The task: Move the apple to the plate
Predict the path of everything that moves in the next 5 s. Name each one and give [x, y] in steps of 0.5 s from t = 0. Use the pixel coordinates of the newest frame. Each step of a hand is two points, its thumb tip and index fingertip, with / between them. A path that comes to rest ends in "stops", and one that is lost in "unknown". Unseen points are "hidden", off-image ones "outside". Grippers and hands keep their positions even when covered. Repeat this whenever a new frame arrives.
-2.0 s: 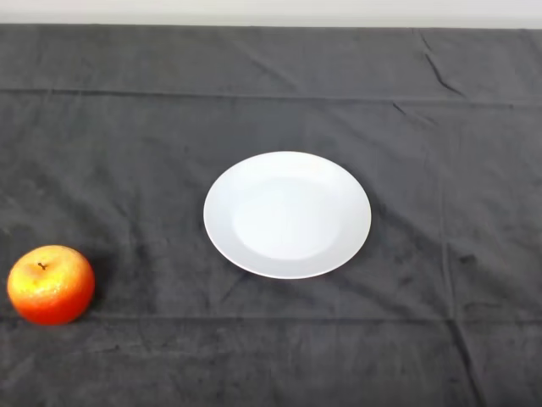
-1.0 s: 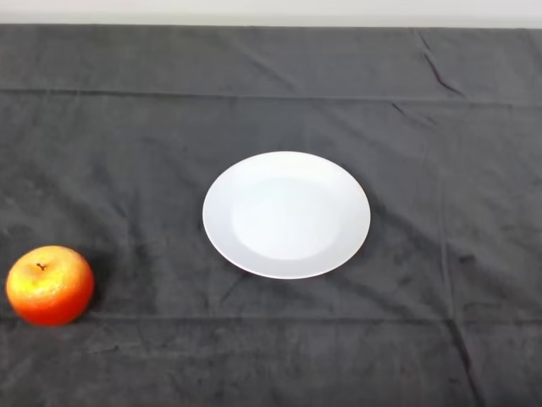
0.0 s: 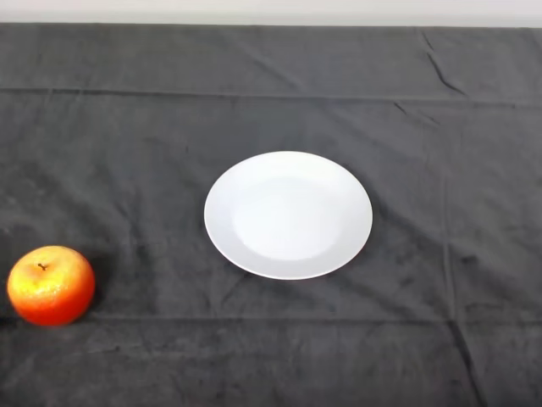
red and yellow apple: [51, 285] [58, 282] [71, 273] [71, 273] [71, 273] [80, 268] [88, 264] [102, 255] [140, 219] [180, 217] [234, 199]
black robot hand: outside [35, 312]/[0, 225] [84, 314]/[0, 208] [115, 317]/[0, 195] [137, 311]/[3, 181] [141, 297]/[77, 204] [145, 286]/[102, 210] [155, 279]/[115, 203] [188, 249]/[158, 165] [225, 247]/[200, 165] [270, 236]/[257, 149]

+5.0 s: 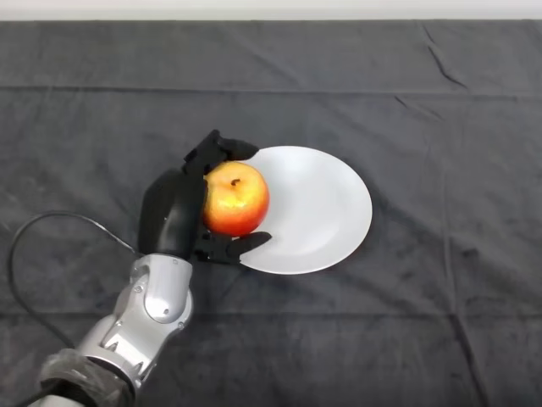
red and yellow apple: [234, 199] [263, 206] [274, 205] [259, 189] [275, 179] [317, 190] [298, 195] [299, 193] [305, 193] [304, 196] [303, 198]
black robot hand: [270, 236]/[257, 149] [296, 244]/[289, 159] [305, 245]/[301, 160] [301, 254]/[260, 109] [235, 211]/[166, 45] [101, 183]/[0, 42] outside outside outside outside outside

